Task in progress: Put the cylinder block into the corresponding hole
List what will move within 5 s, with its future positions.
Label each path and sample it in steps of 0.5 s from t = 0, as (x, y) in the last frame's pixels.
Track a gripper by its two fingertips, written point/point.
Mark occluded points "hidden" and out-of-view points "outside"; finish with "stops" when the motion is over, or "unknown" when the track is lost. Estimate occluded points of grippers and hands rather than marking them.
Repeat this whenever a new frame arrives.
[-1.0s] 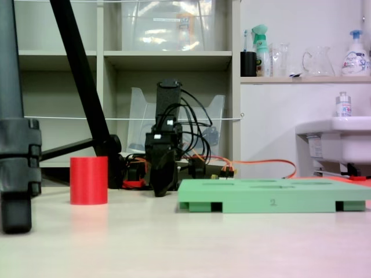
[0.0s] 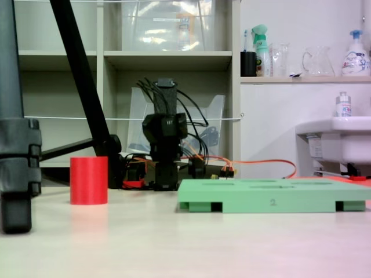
red cylinder block: (89, 180) (89, 180) (89, 180) (89, 180) (89, 180) (90, 180) (129, 151) (235, 123) (249, 152) (258, 166) (260, 177)
gripper: (152, 132)/(176, 130) (122, 155)/(159, 151) (101, 165)/(137, 161) (80, 173)/(115, 169) (63, 172)/(97, 168) (66, 173)/(96, 169) (109, 140)/(144, 135) (232, 111)/(255, 114) (248, 145)/(266, 144) (258, 159)/(275, 158) (256, 170)/(275, 168)

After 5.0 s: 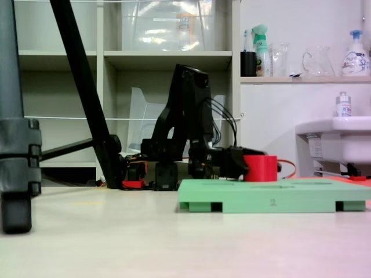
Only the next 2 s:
gripper: (256, 170)/(275, 168) (237, 123)/(257, 124) (171, 98)/(185, 120) (155, 144)/(157, 168) (159, 181)/(160, 198)

